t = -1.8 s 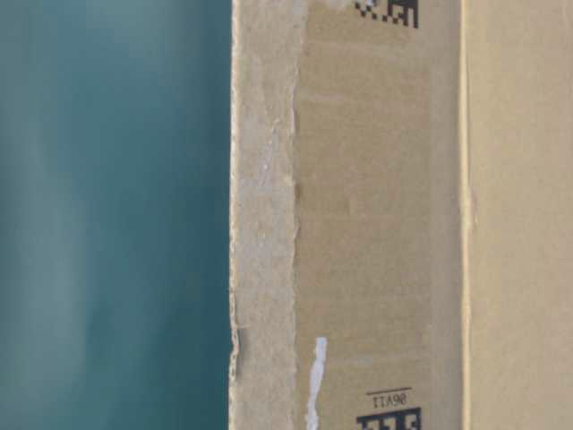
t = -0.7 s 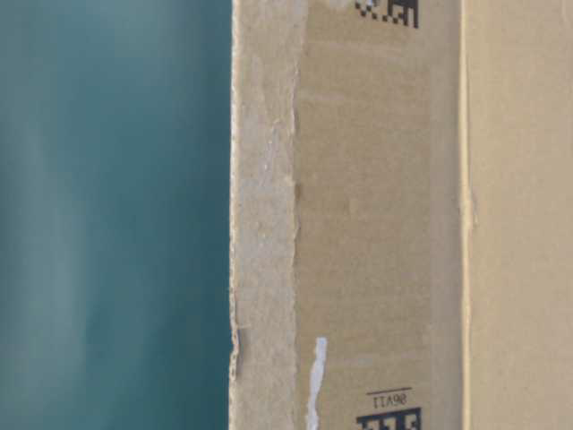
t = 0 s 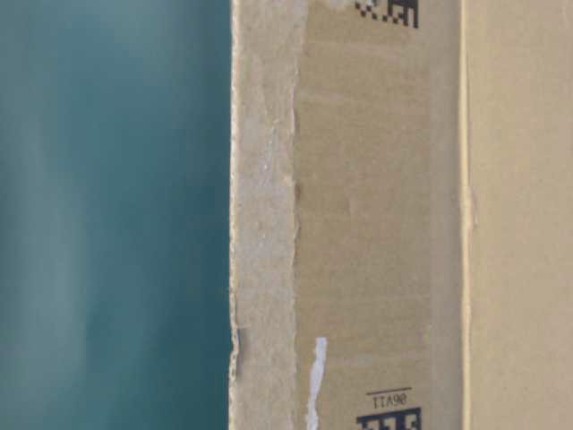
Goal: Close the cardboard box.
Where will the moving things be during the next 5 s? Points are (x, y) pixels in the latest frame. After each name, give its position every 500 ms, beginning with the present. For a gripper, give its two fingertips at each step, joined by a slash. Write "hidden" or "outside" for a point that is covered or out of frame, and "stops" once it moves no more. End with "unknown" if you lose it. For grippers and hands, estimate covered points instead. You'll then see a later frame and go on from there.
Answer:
cardboard box: (403, 215) (403, 215) (403, 215) (403, 215) (403, 215) (403, 215) (403, 215) (403, 215) (403, 215) (400, 215) (425, 216)
left gripper: outside outside (345, 358)/(338, 355) (324, 273)/(316, 270) (328, 212)/(319, 210) (346, 190)/(336, 187) (355, 182)/(345, 177) stops
right gripper: outside (309, 58)/(313, 54) (338, 106)/(343, 100) (345, 118)/(350, 112) (345, 117)/(350, 112) (343, 115)/(348, 110) (310, 92)/(315, 86) outside outside outside (386, 38)/(397, 32)

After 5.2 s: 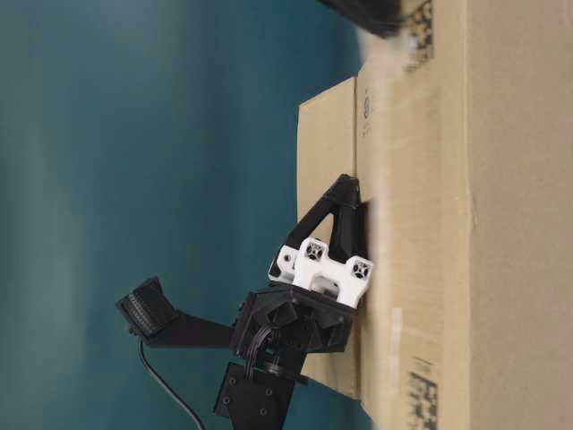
cardboard box: (444, 217) (446, 218) (438, 219) (433, 219) (433, 219) (429, 219) (422, 219) (436, 219) (456, 217) (466, 217) (466, 217)
left gripper: (356, 180)/(346, 176) (356, 180)/(346, 176) (265, 203)/(256, 198) (242, 225)/(242, 227) (277, 239)/(279, 243) (276, 238)/(278, 243) (268, 232)/(270, 238) (308, 244)/(306, 246) (358, 260)/(352, 257) (387, 281)/(379, 275) (387, 308)/(378, 303)
right gripper: (386, 38)/(397, 32) (404, 57)/(416, 49) (403, 58)/(416, 50) (402, 60)/(416, 52) (402, 62)/(415, 54) (402, 63)/(415, 55) (402, 63)/(415, 55) (395, 65)/(408, 57) (387, 67)/(400, 59) (381, 69)/(394, 61) (379, 69)/(391, 61)

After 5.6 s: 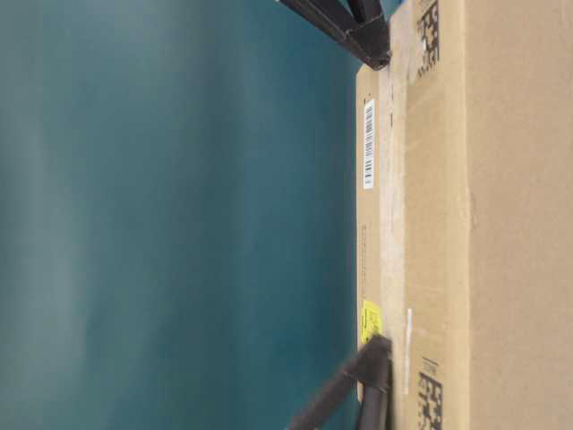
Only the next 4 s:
left gripper: (388, 340)/(378, 335) (389, 369)/(377, 365) (392, 373)/(379, 368) (392, 372)/(380, 367) (393, 371)/(380, 366) (394, 369)/(380, 363) (394, 367)/(381, 362) stops

